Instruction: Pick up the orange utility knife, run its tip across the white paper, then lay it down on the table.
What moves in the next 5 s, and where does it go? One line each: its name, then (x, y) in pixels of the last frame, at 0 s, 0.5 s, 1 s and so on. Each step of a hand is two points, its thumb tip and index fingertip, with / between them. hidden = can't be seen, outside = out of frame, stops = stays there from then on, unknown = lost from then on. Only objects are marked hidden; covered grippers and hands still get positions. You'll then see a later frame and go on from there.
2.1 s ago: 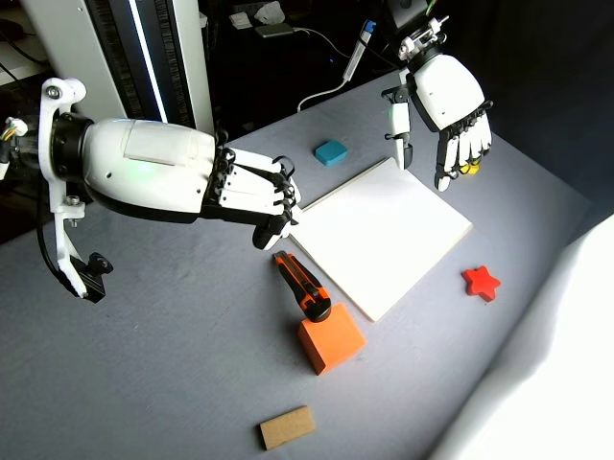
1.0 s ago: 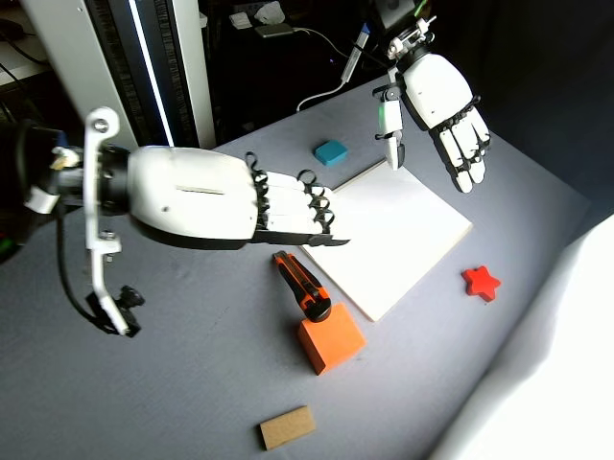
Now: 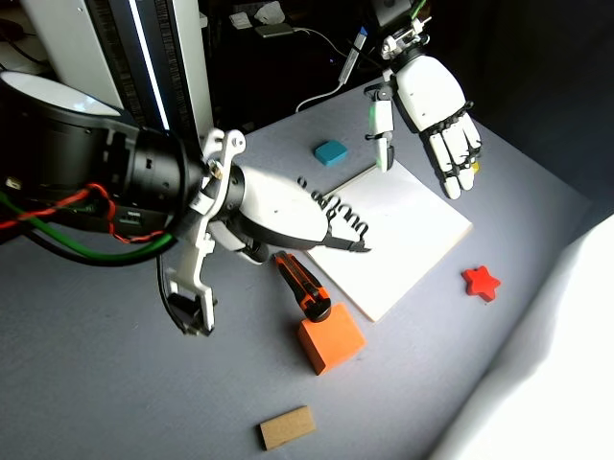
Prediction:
orange and black utility knife: (303, 287) (303, 287) (303, 287) (303, 287) (303, 287) (303, 287) (309, 279) (292, 279) hidden hidden hidden
orange cube: (331, 338) (331, 338) (331, 338) (331, 338) (331, 338) (331, 338) (318, 339) (285, 351) (280, 356) stops
left robot hand: (294, 243)/(345, 211) (293, 257)/(339, 226) (293, 267)/(336, 239) (295, 272)/(338, 248) (297, 275)/(342, 252) (295, 279)/(336, 261) (296, 277)/(336, 268) (297, 294)/(313, 279) (307, 300)/(318, 282) (338, 295)/(354, 272) (365, 271)/(377, 246)
right robot hand: (385, 171)/(453, 197) (383, 174)/(452, 201) (382, 176)/(450, 204) (381, 176)/(448, 205) (382, 178)/(451, 205) (383, 178)/(452, 206) (386, 178)/(454, 204) (386, 179)/(453, 206) (386, 180)/(454, 207) (392, 181)/(460, 207) (394, 181)/(461, 207)

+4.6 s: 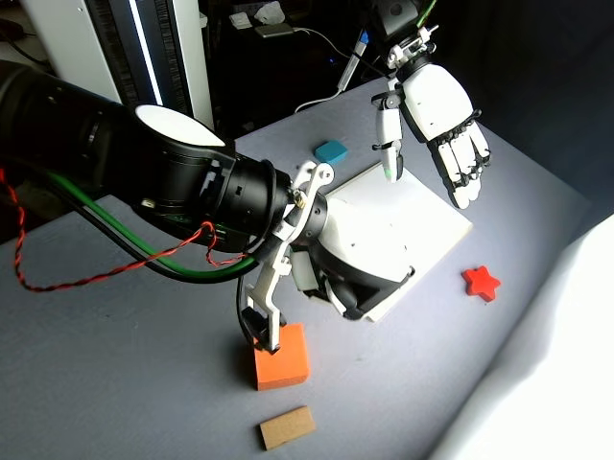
orange and black utility knife: hidden hidden (390, 195) (387, 204) (380, 204) (368, 205) (349, 216) hidden hidden hidden (277, 267)
left robot hand: (345, 293)/(363, 269) (369, 265)/(381, 240) (393, 237)/(399, 210) (402, 231)/(402, 206) (396, 228)/(393, 206) (384, 229)/(381, 207) (366, 241)/(361, 219) (370, 249)/(367, 228) (350, 263)/(353, 242) (287, 279)/(297, 260) (267, 275)/(286, 261)
right robot hand: (393, 181)/(461, 207) (394, 181)/(461, 207) (394, 181)/(461, 207) (401, 177)/(468, 206) (414, 177)/(480, 204) (431, 179)/(497, 195) (439, 178)/(506, 189) (438, 177)/(506, 189) (422, 181)/(487, 201) (385, 188)/(443, 219) (367, 188)/(415, 221)

